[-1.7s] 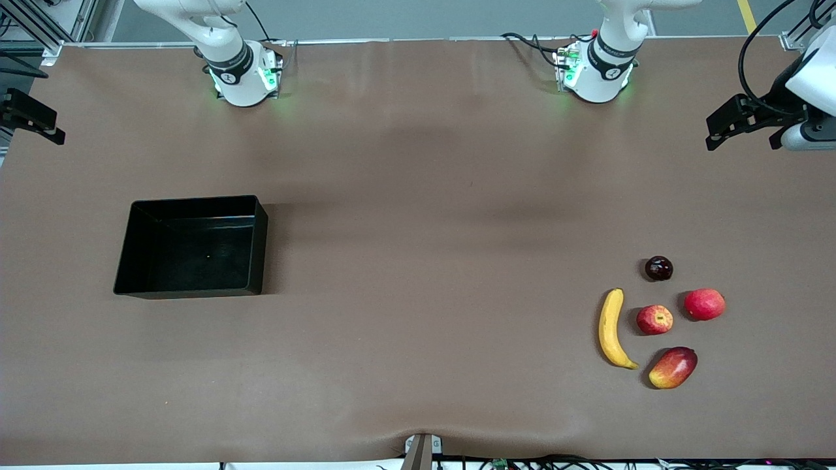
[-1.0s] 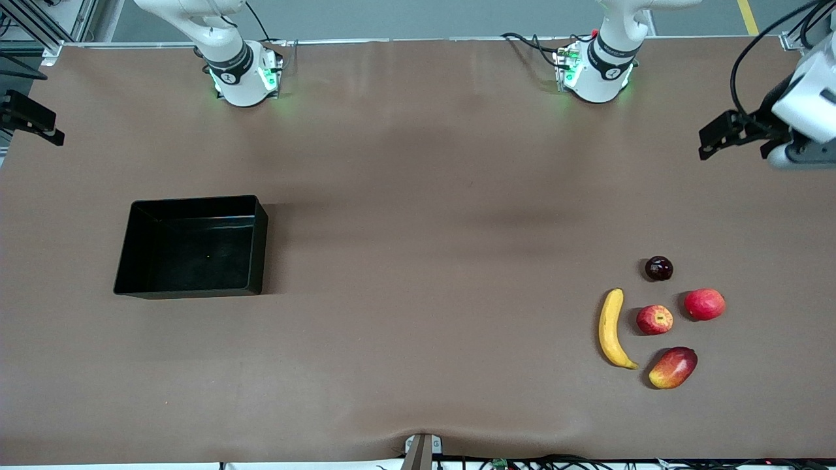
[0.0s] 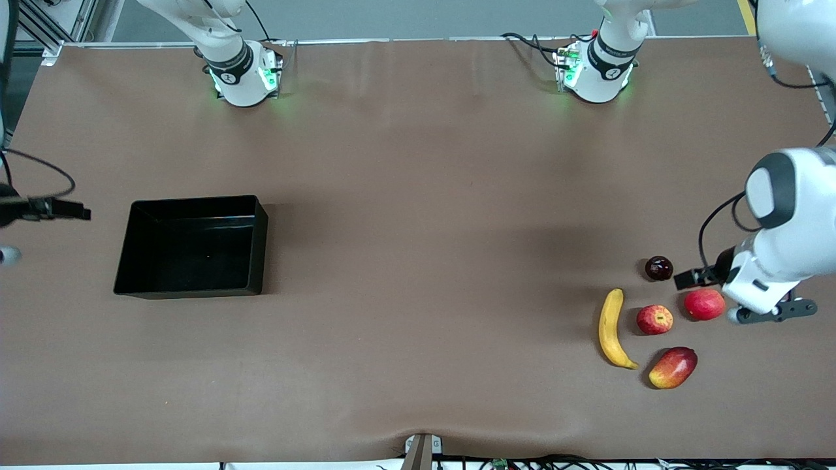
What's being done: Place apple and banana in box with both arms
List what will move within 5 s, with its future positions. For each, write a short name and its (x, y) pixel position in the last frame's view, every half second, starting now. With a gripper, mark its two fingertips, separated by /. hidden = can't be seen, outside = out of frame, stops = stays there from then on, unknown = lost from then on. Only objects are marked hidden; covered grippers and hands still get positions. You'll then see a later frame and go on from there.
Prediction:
black box: (191, 247) (191, 247) (191, 247) (191, 247) (199, 247) (225, 243) (324, 248) (414, 253) (444, 258) stops
red-yellow apple: (654, 320) (654, 320) (654, 320) (654, 320) (656, 321) (657, 309) (656, 302) (656, 295) (656, 291) (648, 286) (627, 280)
robot's left gripper: (678, 286)/(720, 279) (649, 311)/(685, 299) (641, 318)/(675, 307) (642, 321)/(667, 312) (643, 323)/(666, 315) (644, 310)/(669, 302) (639, 302)/(666, 296) (641, 294)/(668, 287) (641, 290)/(667, 284) (637, 286)/(663, 279) (616, 282)/(643, 273)
robot's right gripper: (40, 216)/(87, 215) (78, 240)/(116, 240) (108, 243)/(138, 243) (128, 242)/(138, 242) (137, 240)/(139, 239) (160, 241)/(162, 241) (263, 248)/(265, 248) (349, 247)/(351, 247) (384, 249)/(387, 249) (345, 254)/(373, 253) (242, 261)/(279, 266)

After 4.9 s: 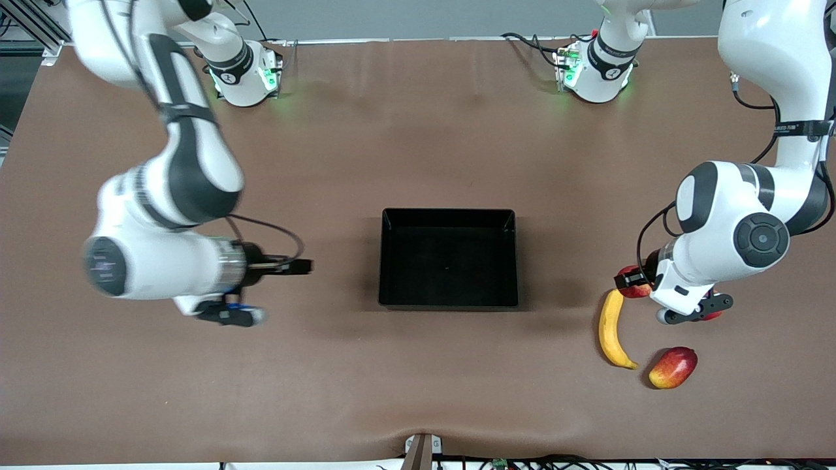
red-yellow apple: (635, 282) (606, 275) (577, 268) (560, 264) hidden hidden hidden hidden (475, 249) stops
robot's left gripper: (620, 283)/(646, 274) (603, 277)/(629, 268) (567, 267)/(592, 258) (518, 253)/(544, 244) (482, 250)/(507, 241) (468, 252)/(491, 242) (463, 254)/(485, 244) (462, 258)/(495, 243) (543, 271)/(584, 261) (599, 300)/(640, 299) (603, 335)/(640, 337)
robot's right gripper: (271, 262)/(309, 266) (147, 241)/(189, 249) (41, 190)/(92, 197) (36, 150)/(90, 153) (15, 148)/(70, 151) (21, 148)/(76, 150) stops

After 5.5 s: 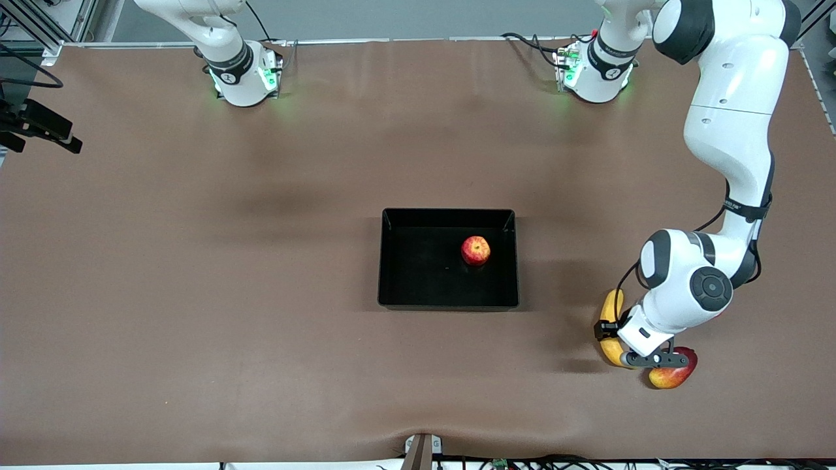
yellow banana: (613, 330) (616, 331) (600, 307) (512, 272) (445, 250) (426, 253) (424, 259) (429, 262) stops
robot's left gripper: (598, 338)/(624, 339) (605, 340)/(619, 340) (594, 314)/(609, 316) (494, 277)/(509, 277) (427, 250)/(441, 251) (411, 259)/(425, 259) (410, 263)/(423, 264) (415, 266)/(428, 267) (418, 280)/(447, 281) (479, 291)/(522, 286) (578, 279)/(628, 270)

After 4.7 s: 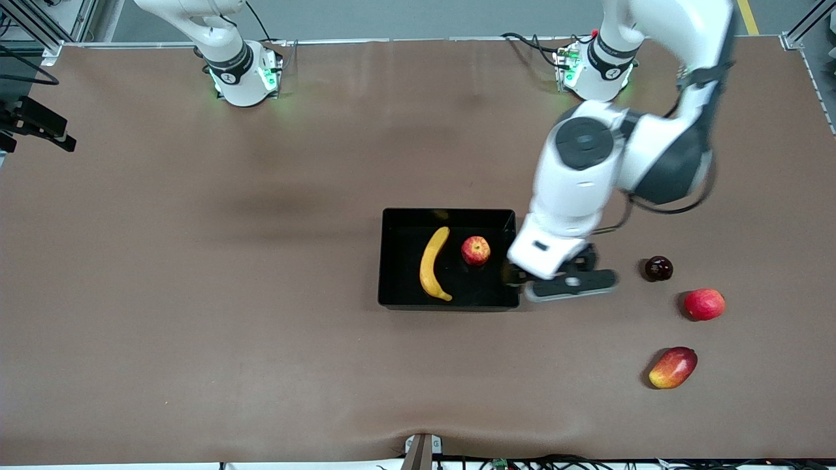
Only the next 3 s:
robot's left gripper: (519, 289)/(566, 283) (612, 269)/(664, 258) (685, 237)/(743, 233) (698, 209)/(756, 206) (700, 190)/(758, 186) (699, 185)/(754, 181) (695, 184)/(750, 181)

